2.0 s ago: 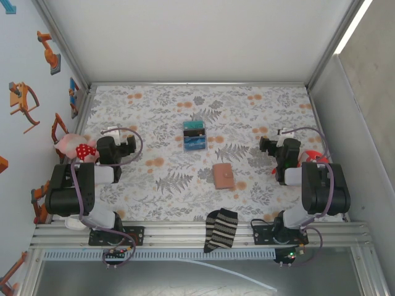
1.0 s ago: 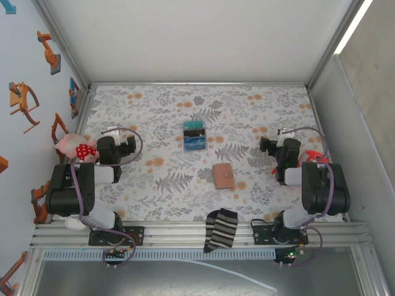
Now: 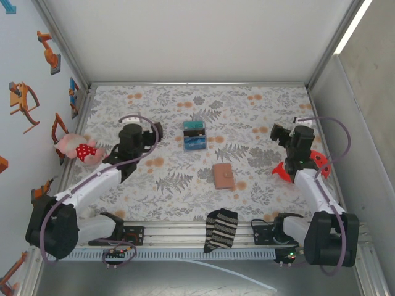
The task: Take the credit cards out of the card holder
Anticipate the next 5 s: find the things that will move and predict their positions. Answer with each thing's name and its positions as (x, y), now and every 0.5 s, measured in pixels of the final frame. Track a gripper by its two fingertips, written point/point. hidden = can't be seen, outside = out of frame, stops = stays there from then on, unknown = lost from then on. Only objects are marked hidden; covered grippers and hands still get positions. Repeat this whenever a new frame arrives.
pink leather card holder: (223, 176) (223, 176) (223, 176) (223, 176) (222, 176) hidden hidden hidden (224, 165) (226, 163) (229, 163)
robot's left gripper: (135, 128)/(156, 125) (192, 150)/(213, 152) (212, 166)/(232, 171) (215, 171)/(234, 179) (207, 173)/(226, 182) (206, 174)/(225, 183) (206, 174)/(224, 184) (208, 174)/(221, 181) (209, 169)/(222, 176) (217, 165)/(230, 172) (221, 164)/(233, 172)
robot's right gripper: (279, 126)/(301, 133) (270, 142)/(292, 149) (267, 148)/(289, 154) (267, 148)/(289, 154) (266, 148)/(288, 155) (265, 146)/(287, 154) (264, 147)/(286, 154) (256, 151)/(276, 160) (240, 157)/(251, 168) (232, 151)/(239, 159) (231, 152)/(235, 157)

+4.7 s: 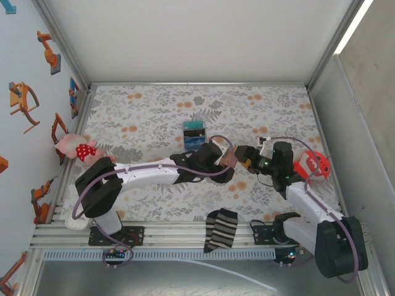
pink leather card holder: (228, 162) (230, 163) (228, 163) (218, 155) (209, 155) (204, 155) (205, 157) (203, 155) (202, 152) (197, 148) (193, 144)
robot's left gripper: (219, 166)/(231, 173) (221, 164)/(235, 172) (212, 156)/(229, 168) (193, 152)/(207, 160) (191, 155)/(199, 164) (196, 159)/(202, 168) (197, 161)/(200, 169) (201, 165)/(201, 167) (199, 159)/(200, 160) (189, 151)/(191, 152) (189, 151)/(191, 151)
robot's right gripper: (232, 151)/(237, 158) (232, 152)/(234, 155) (232, 154)/(232, 155) (221, 145)/(222, 146) (209, 141)/(210, 141) (205, 144)/(206, 144) (205, 146)/(205, 146) (204, 147)/(205, 146) (211, 145)/(218, 143) (204, 148)/(211, 147) (198, 144)/(205, 143)

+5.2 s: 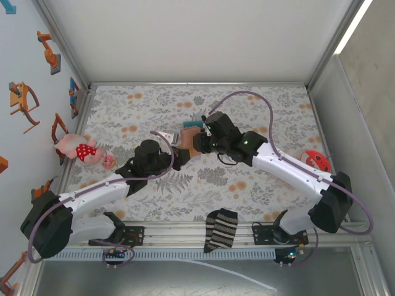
robot's right gripper: (196, 141)/(202, 140) (193, 141)/(198, 141) (191, 141)/(197, 141) (193, 142)/(197, 141) (195, 142)/(197, 141) (196, 141)/(197, 141) (197, 141)/(197, 141) (198, 141)/(198, 141) (200, 141)/(200, 141) (207, 139)/(207, 139) (212, 142)/(217, 141)

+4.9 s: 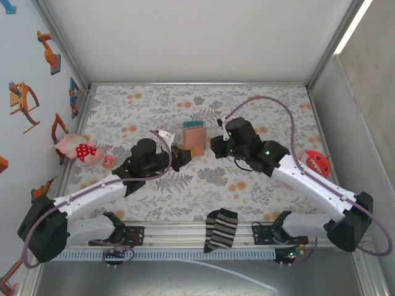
pink leather card holder: (194, 142) (199, 149) (200, 152) (200, 153) (199, 151) (197, 149) (198, 147) (203, 145) (206, 148) (206, 150) (211, 148)
robot's left gripper: (192, 150)/(194, 152) (196, 158)/(197, 160) (197, 161)/(197, 164) (197, 164)/(196, 166) (194, 153)/(198, 169) (197, 151)/(200, 156) (196, 152)/(197, 154) (197, 150)/(198, 151) (201, 157)/(202, 158) (202, 156)/(204, 158) (205, 154)/(208, 157)
robot's right gripper: (212, 142)/(214, 141) (211, 148)/(217, 145) (211, 153)/(214, 150) (208, 155)/(210, 153) (211, 153)/(211, 153) (213, 148)/(213, 148) (215, 147)/(215, 146) (210, 154)/(221, 147) (207, 154)/(217, 145) (212, 148)/(213, 147) (214, 148)/(215, 147)

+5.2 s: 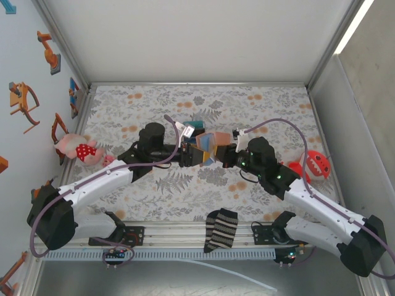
robot's left gripper: (206, 154)/(208, 157) (205, 154)/(207, 158) (204, 155)/(205, 157) (203, 154)/(204, 155) (202, 155)/(203, 156) (202, 154)/(202, 154) (204, 153)/(204, 153) (204, 152)/(205, 152) (204, 151)/(204, 152) (202, 152)/(202, 152) (200, 154)/(201, 154)
robot's right gripper: (215, 147)/(216, 147) (216, 146)/(216, 146) (216, 146)/(217, 146) (216, 147)/(216, 147) (216, 148)/(216, 148) (209, 154)/(217, 150) (208, 157)/(218, 152) (209, 157)/(218, 152) (217, 153)/(226, 150) (230, 150)/(242, 147) (249, 149)/(263, 148)

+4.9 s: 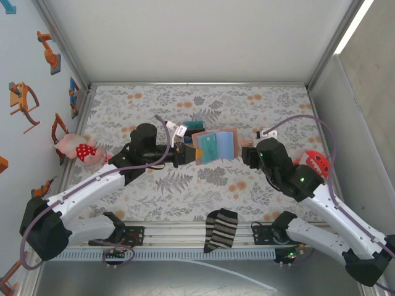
pink leather card holder: (215, 146) (212, 154) (209, 168) (209, 172) (207, 173) stops
robot's left gripper: (201, 153)/(201, 153) (198, 160)/(198, 161) (197, 172)/(197, 172) (199, 176)/(200, 176) (194, 176)/(198, 175) (180, 170)/(191, 170) (181, 173)/(192, 172) (185, 173)/(195, 172) (187, 170)/(196, 168) (183, 172)/(192, 172) (184, 174)/(192, 174)
robot's right gripper: (247, 148)/(261, 147) (253, 149)/(265, 149) (231, 154)/(241, 153) (221, 159)/(230, 159) (216, 162)/(225, 162) (215, 162)/(220, 162) (210, 166)/(214, 166) (213, 168)/(216, 168) (212, 168)/(215, 168) (206, 172)/(209, 173) (205, 175)/(208, 176)

